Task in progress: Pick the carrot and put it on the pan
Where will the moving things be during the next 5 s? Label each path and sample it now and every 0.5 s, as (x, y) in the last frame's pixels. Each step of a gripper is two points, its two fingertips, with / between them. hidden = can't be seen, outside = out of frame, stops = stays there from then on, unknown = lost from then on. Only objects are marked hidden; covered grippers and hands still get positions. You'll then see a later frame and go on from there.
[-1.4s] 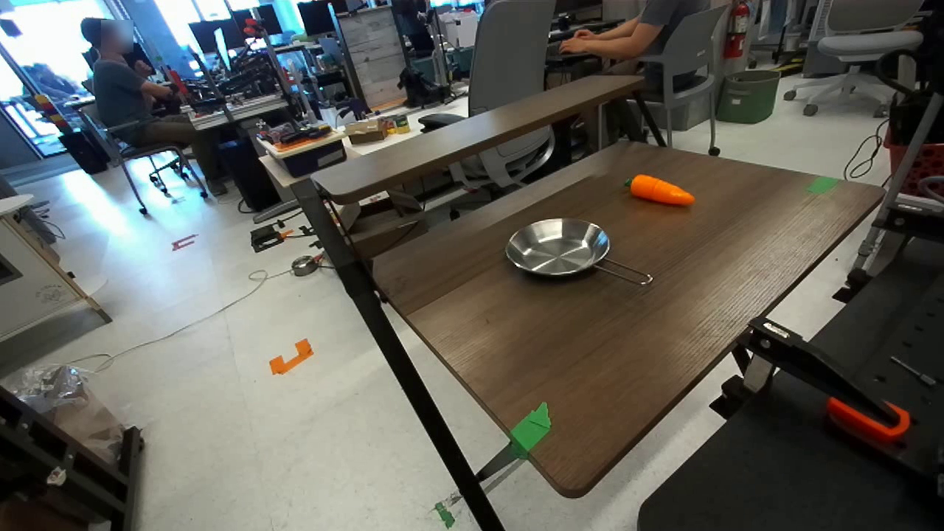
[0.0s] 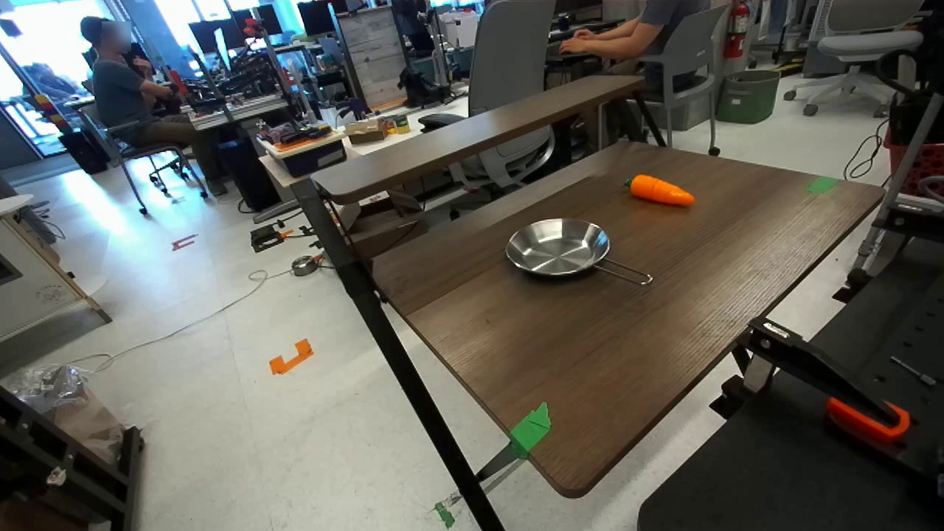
gripper: outside outside outside outside outside outside outside outside outside outside outside/(773, 24)

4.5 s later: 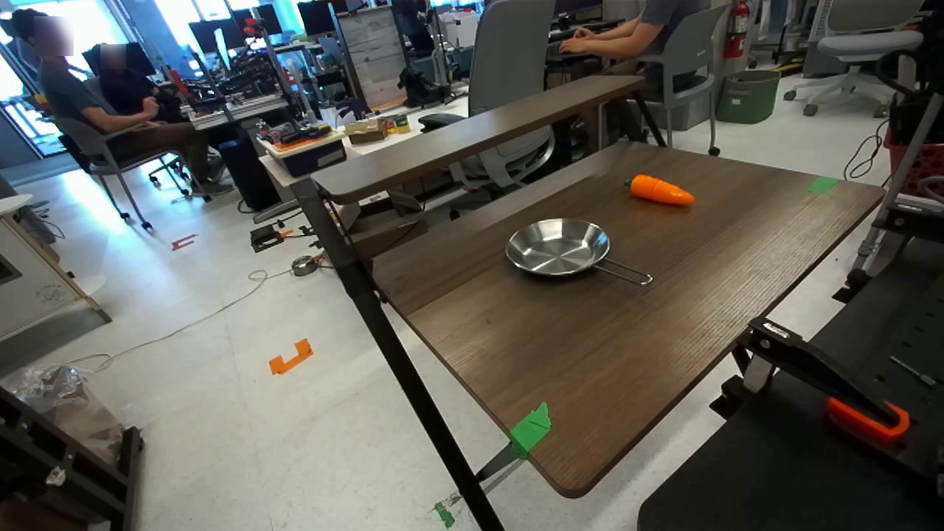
gripper: outside outside/(777, 20) (752, 55)/(710, 77) (698, 84)/(661, 103) (672, 110)/(636, 127) (664, 142)/(630, 160) (673, 149)/(639, 167) (691, 164)/(658, 183) (690, 169)/(658, 189) (674, 162)/(641, 180) (666, 176)/(634, 195)

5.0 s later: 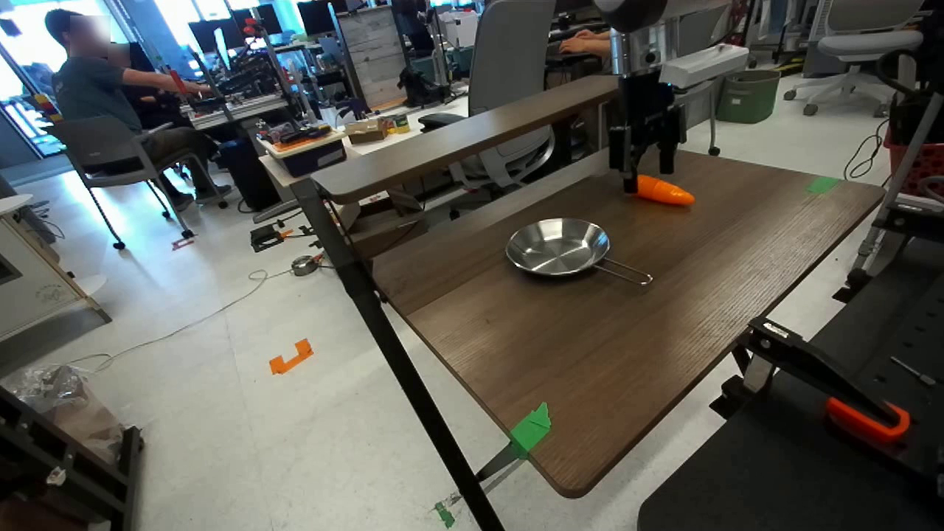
orange toy carrot: (659, 190) (659, 190) (660, 187) (661, 184) (665, 164) (674, 127) (682, 91) (685, 59) (687, 39) (683, 40) (662, 65)
gripper: (666, 176)/(634, 195) (666, 184)/(634, 203) (662, 191)/(641, 203) (658, 193)/(645, 201) (660, 160)/(646, 168) (679, 107)/(664, 114) (680, 83)/(665, 89) (671, 71)/(655, 77) (677, 39)/(661, 44) (670, 47)/(654, 52) (651, 74)/(635, 80)

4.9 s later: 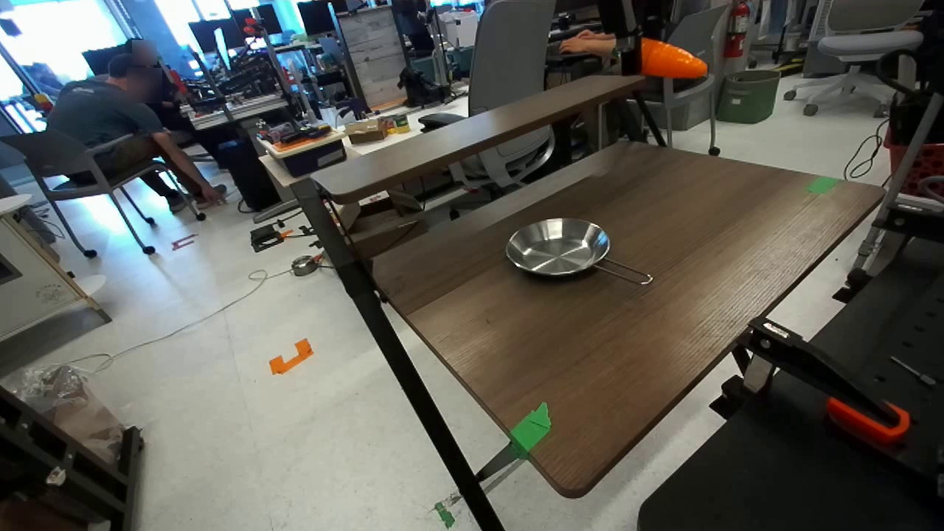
orange toy carrot: (665, 59) (639, 105) (609, 126) (596, 136) (602, 128) (605, 117) (608, 108) (625, 101) (654, 101) (676, 101) (683, 99)
gripper: (653, 67)/(637, 73) (632, 113)/(615, 120) (593, 138)/(577, 145) (586, 145)/(571, 153) (597, 135)/(583, 144) (593, 124)/(581, 133) (600, 116)/(587, 124) (613, 110)/(598, 116) (651, 112)/(633, 118) (671, 112)/(652, 118) (675, 111)/(655, 116)

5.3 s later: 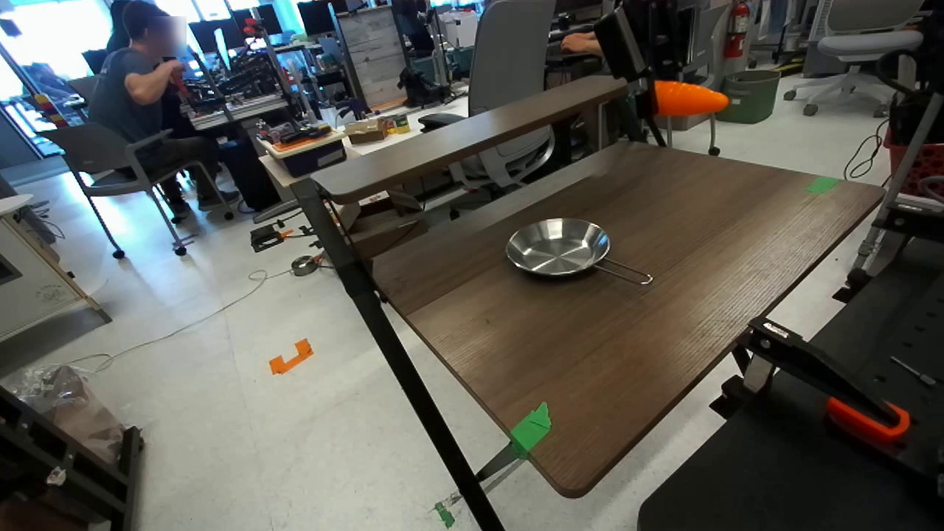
orange toy carrot: (684, 97) (686, 99) (683, 100) (661, 114) (593, 149) (563, 169) (539, 188) (534, 204) (549, 213) (557, 213) (559, 214)
gripper: (676, 109)/(656, 114) (677, 109)/(657, 114) (677, 111)/(657, 116) (652, 125)/(633, 131) (586, 156)/(568, 165) (536, 185)/(520, 195) (517, 200)/(501, 210) (528, 209)/(512, 220) (543, 220)/(528, 231) (552, 218)/(536, 228) (556, 222)/(541, 233)

